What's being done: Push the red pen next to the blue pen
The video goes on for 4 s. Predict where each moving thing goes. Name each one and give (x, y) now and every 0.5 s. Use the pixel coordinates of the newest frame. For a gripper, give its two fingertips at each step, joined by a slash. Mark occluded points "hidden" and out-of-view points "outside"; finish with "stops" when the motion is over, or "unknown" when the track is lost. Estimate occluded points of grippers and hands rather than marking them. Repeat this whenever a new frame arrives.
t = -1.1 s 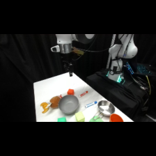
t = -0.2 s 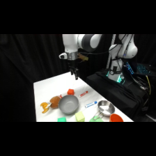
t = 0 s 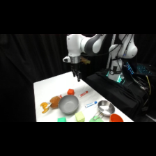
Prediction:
red marker pen: (83, 94) (83, 94) (83, 94) (83, 94) (84, 95) (85, 96) (91, 101) (94, 103) (93, 103)
black robot gripper: (79, 81)/(74, 76) (80, 85)/(76, 80) (80, 87)/(76, 82) (80, 89)/(76, 85) (82, 92)/(78, 87) (84, 95)/(79, 90) (89, 100)/(83, 95) (92, 100)/(85, 94) (92, 91)/(85, 84)

